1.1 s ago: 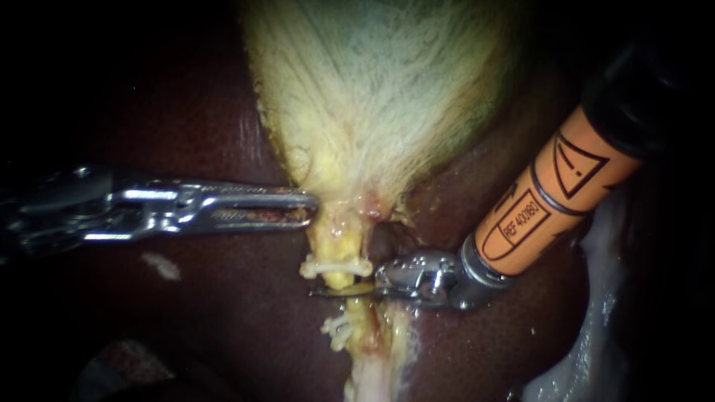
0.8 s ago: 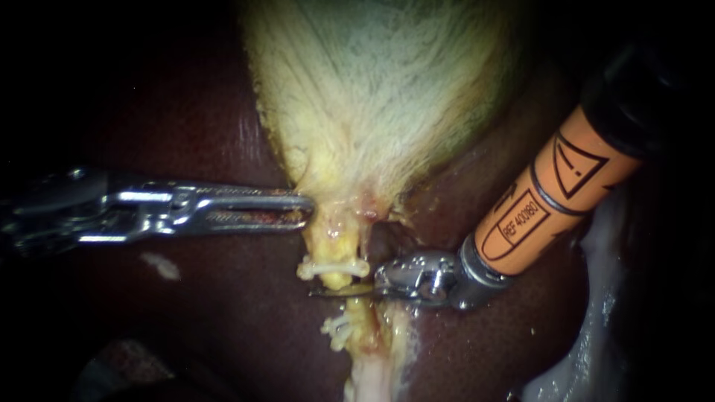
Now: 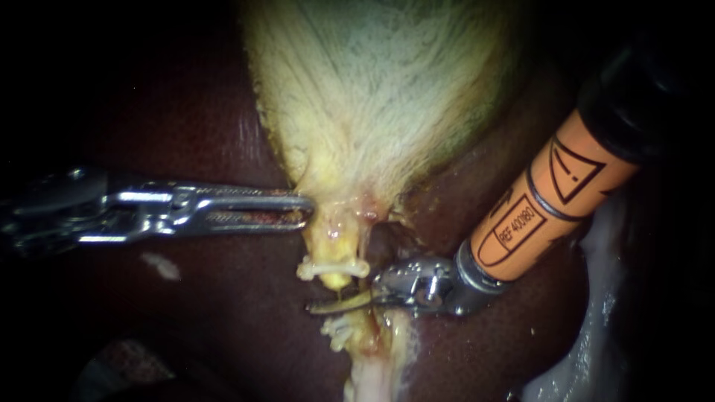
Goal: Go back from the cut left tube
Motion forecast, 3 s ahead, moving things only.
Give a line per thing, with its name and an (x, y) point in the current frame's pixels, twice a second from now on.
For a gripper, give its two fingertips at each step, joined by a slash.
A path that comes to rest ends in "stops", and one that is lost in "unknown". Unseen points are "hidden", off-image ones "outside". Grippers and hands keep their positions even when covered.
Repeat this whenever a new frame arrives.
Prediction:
yellow duct with white clip: (334, 249) (334, 249) (332, 247) (332, 247) (332, 247) (346, 251) (359, 256)
left forceps gripper: (313, 204)/(308, 223) (313, 203)/(308, 222) (311, 199)/(305, 220) (309, 199)/(305, 220) (311, 200)/(305, 220) (332, 212)/(325, 231) (353, 216)/(346, 237)
right scissors gripper: (307, 305)/(306, 309) (309, 289)/(314, 332) (337, 317)/(353, 363) (400, 288)/(420, 343) (455, 224)/(464, 286) stops

